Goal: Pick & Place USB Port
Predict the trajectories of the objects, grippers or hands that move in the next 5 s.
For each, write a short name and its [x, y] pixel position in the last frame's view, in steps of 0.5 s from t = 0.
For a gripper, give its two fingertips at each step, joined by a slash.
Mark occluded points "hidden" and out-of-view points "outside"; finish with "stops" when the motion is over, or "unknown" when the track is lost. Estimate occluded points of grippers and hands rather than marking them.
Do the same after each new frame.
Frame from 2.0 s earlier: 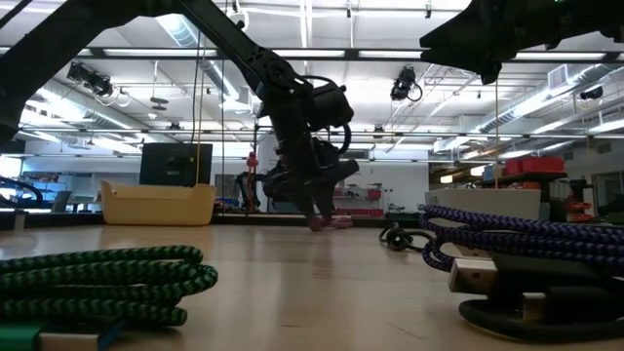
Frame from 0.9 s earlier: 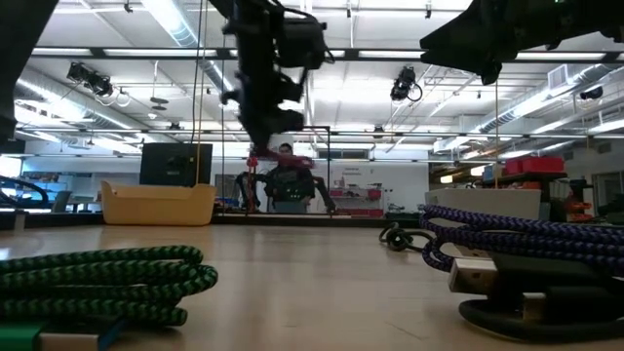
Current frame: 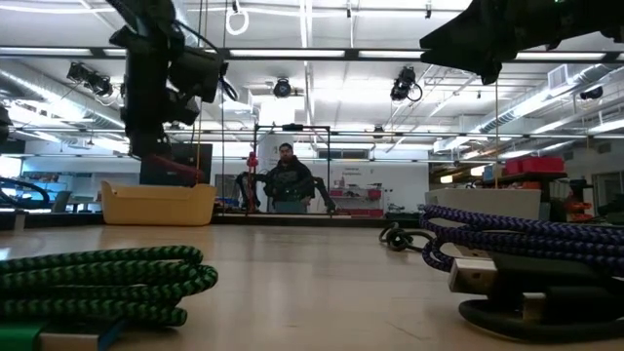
red coiled cable: [175, 168] [164, 181] hidden hidden hidden hidden hidden hidden hidden hidden hidden
robot's left gripper: [141, 152]/[141, 152] [123, 163]/[123, 164] [131, 158]/[132, 165] [150, 162]/[151, 166] [188, 106]/[186, 101] [140, 62]/[125, 48] [68, 123]/outside outside outside outside outside

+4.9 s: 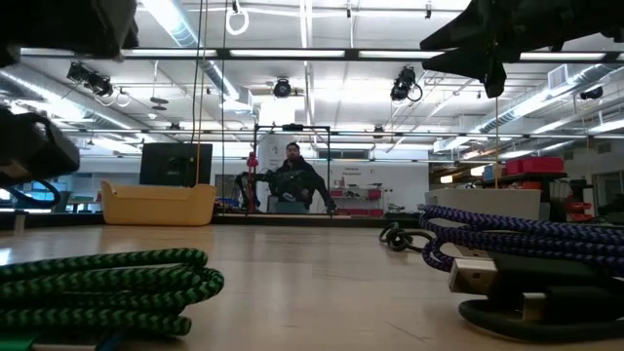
green braided USB cable: [102, 299] [109, 294] [117, 291] [131, 210] [146, 133] [139, 133] [156, 139] [156, 154] [159, 165] [159, 167] hidden
robot's left gripper: outside outside outside [100, 177]/[100, 177] [153, 125]/[153, 125] [131, 129]/[131, 129] [153, 137]/[153, 137] [153, 155]/[153, 155] [157, 164]/[157, 164] [153, 166]/[155, 170] [150, 166]/[155, 173]
robot's right gripper: [421, 46]/[423, 64] [421, 47]/[424, 65] [422, 50]/[424, 67] [423, 56]/[426, 74] stops

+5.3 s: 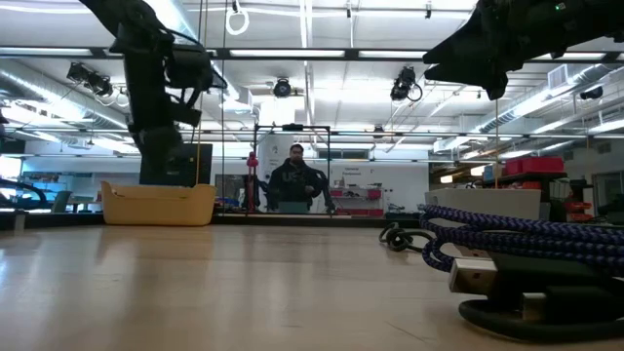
small black knotted cable: [406, 238] [406, 238] [406, 238] [406, 238] [406, 238] [406, 238] [406, 238] [405, 238] [402, 229] [437, 183] [473, 139]
robot's left gripper: [153, 170]/[156, 176] [206, 152]/[208, 149] [250, 62]/[248, 44] [311, 42]/[314, 29] [343, 57]/[345, 43] [342, 61]/[344, 48] [341, 62]/[343, 49] stops
robot's right gripper: [424, 60]/[426, 74] [424, 60]/[426, 75] [424, 62]/[426, 76] [424, 50]/[424, 68] [422, 57]/[420, 78] [414, 136]/[424, 158] [394, 221]/[413, 237] [401, 251]/[419, 261] [418, 245]/[418, 245] [451, 164]/[451, 164] [480, 138]/[480, 138]

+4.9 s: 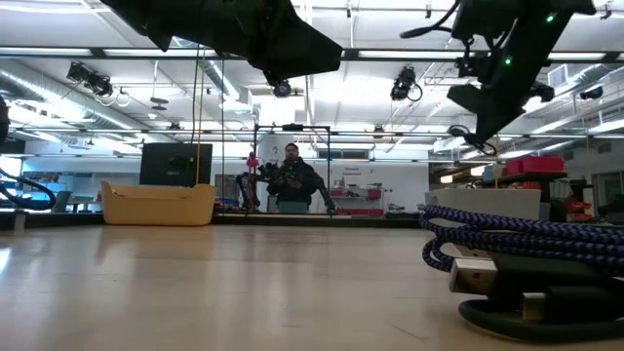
small black knotted cable: [473, 139] [473, 138] [457, 170] [454, 183] hidden hidden hidden hidden hidden hidden hidden
robot's right gripper: [478, 142]/[478, 142] [475, 135]/[475, 135] [465, 175]/[465, 175] [472, 199]/[472, 199] [462, 194]/[468, 188] [444, 186]/[452, 180] [379, 136]/[385, 142] [422, 66]/[425, 88] outside/[540, 15] outside/[611, 186] [601, 171]/[583, 203]

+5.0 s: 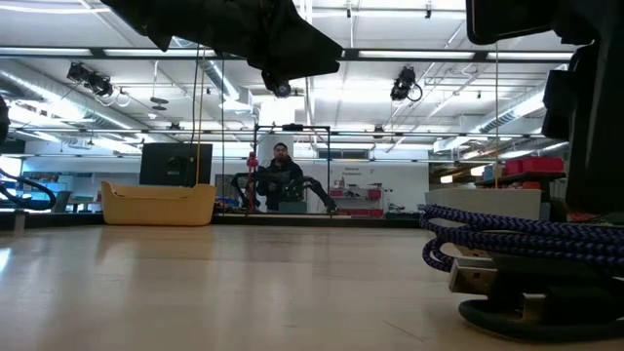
purple braided USB cable: [523, 241] [542, 163] [562, 84] [581, 6] [483, 8] [386, 11] [347, 13] [297, 46] [240, 85] [200, 118] [187, 142]
robot's left gripper: [339, 68]/[342, 54] [339, 68]/[342, 53] [339, 68]/[342, 53] [339, 68]/[342, 53] [345, 51]/[347, 33] [350, 23]/[349, 1] [351, 11]/outside [350, 12]/[350, 11] [279, 110]/[279, 110] [198, 134]/[198, 134] [178, 166]/[179, 166]
robot's right gripper: [601, 171]/[583, 203] [614, 239]/[589, 259] [565, 232]/[564, 233] outside outside outside outside outside outside/[338, 13] outside outside

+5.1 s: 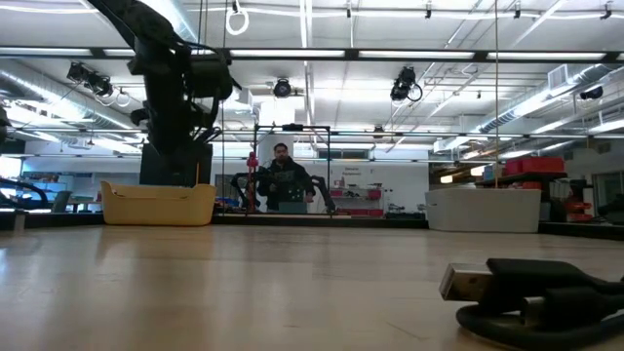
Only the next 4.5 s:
purple braided USB cable: [184, 146] [176, 152] [167, 157] [160, 162] [161, 168] hidden hidden hidden hidden hidden
robot's left gripper: [174, 169]/[175, 169] [156, 166]/[157, 168] [154, 165]/[158, 170] [153, 163]/[157, 169] [150, 161]/[158, 172] [151, 161]/[159, 172] [186, 187]/[195, 191] [242, 140]/[243, 125] outside outside

